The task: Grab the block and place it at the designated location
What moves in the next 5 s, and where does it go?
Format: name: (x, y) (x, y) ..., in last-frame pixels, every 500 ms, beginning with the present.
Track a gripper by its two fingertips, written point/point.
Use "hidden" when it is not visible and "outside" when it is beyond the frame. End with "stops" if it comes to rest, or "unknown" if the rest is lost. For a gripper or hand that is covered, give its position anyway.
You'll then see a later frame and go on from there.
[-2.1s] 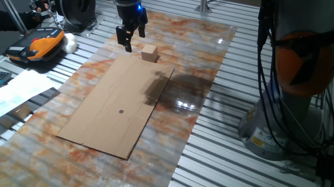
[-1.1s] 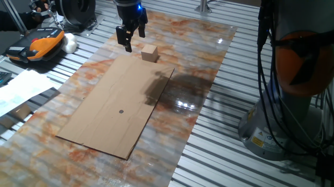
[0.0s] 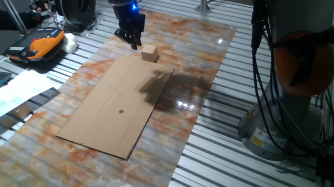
gripper: (135, 48)/(139, 44) (137, 46)/(137, 46) (137, 46)/(137, 46) (137, 46)/(137, 46) (137, 46)/(137, 46) (136, 46)/(136, 46) (136, 46)/(136, 46) (136, 46)/(136, 46) (136, 46)/(137, 46) (133, 40)/(138, 37) (140, 42)/(146, 35)

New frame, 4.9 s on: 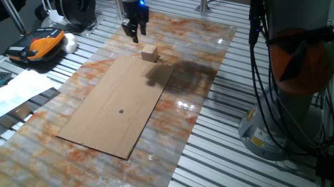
gripper: (137, 41)/(144, 34) (146, 42)/(155, 32) (151, 35)/(160, 26) (151, 35)/(160, 26) (152, 34)/(158, 28) (153, 33)/(157, 30) (155, 33)/(156, 31) (148, 32)/(153, 27) (138, 37)/(146, 29) (139, 47)/(147, 38) (141, 49)/(149, 40)

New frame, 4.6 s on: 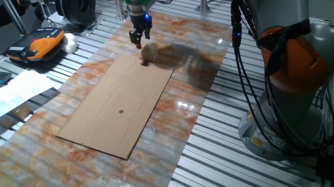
wooden block: (150, 54) (150, 54) (150, 54) (150, 53) (149, 49) (145, 45) (142, 47) (139, 57) (139, 61) stops
gripper: (139, 47)/(147, 39) (141, 49)/(149, 40) (141, 52)/(150, 41) (144, 56)/(151, 47) (145, 50)/(150, 42) (139, 44)/(146, 37) (134, 46)/(144, 39) (132, 55)/(143, 49) (130, 63)/(142, 57) stops

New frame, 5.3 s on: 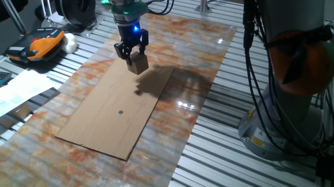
wooden block: (138, 63) (128, 64) (125, 77) (124, 88) (122, 95) (120, 101) (120, 103) (121, 105) (121, 108) stops
gripper: (130, 63)/(141, 56) (120, 64)/(132, 57) (116, 78)/(129, 71) (115, 88)/(128, 81) (112, 94)/(126, 88) (111, 100)/(125, 94) (111, 102)/(125, 96) (111, 104)/(126, 98) (110, 105)/(127, 98) (110, 102)/(127, 94) (112, 89)/(126, 83)

